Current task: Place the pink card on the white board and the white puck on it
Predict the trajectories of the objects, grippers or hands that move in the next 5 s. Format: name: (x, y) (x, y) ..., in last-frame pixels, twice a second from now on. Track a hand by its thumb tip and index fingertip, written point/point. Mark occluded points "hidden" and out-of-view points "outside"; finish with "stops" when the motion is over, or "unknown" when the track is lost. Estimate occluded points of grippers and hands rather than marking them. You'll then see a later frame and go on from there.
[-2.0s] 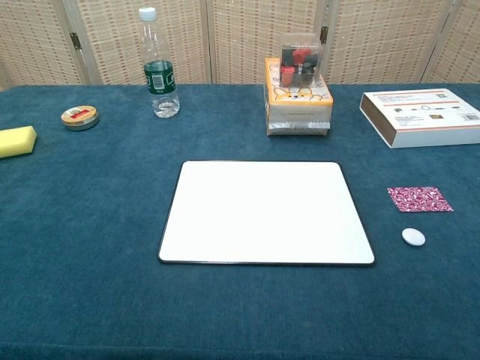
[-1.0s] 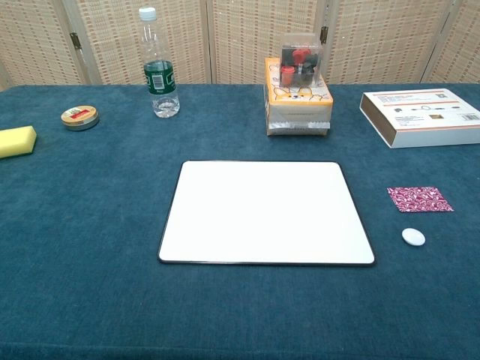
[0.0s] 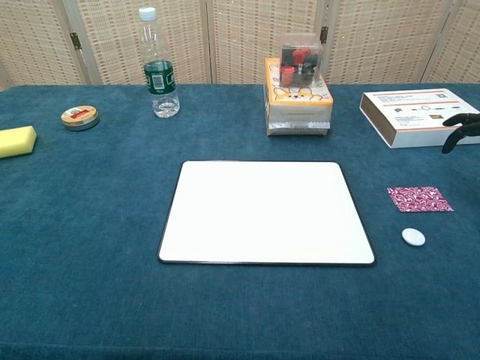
pink patterned card: (420, 200) (420, 200) (420, 200) (420, 200) (420, 200) (421, 200) (409, 166) (337, 169) (305, 185) (299, 185) (299, 185)
right robot hand: (478, 199)/(445, 151) (463, 209)/(428, 163) (440, 215)/(411, 173) (434, 217)/(409, 181) (430, 216)/(405, 184) (427, 215)/(407, 187) (419, 180)/(400, 152) (348, 182)/(330, 156) (320, 195)/(295, 161) (348, 185)/(305, 124) (418, 227)/(375, 182)

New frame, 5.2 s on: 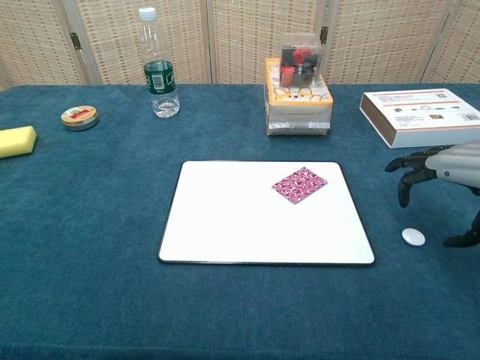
white puck: (413, 237) (413, 237) (413, 237) (413, 237) (413, 233) (398, 207) (352, 171) (313, 172) (305, 179) stops
right robot hand: (445, 243)/(403, 205) (435, 247)/(401, 215) (431, 249)/(402, 222) (427, 250)/(401, 224) (423, 245)/(403, 223) (405, 217)/(392, 198) (357, 180)/(348, 162) (318, 176)/(310, 161) (313, 175)/(301, 159) (340, 165)/(317, 134) (473, 159)/(441, 96)

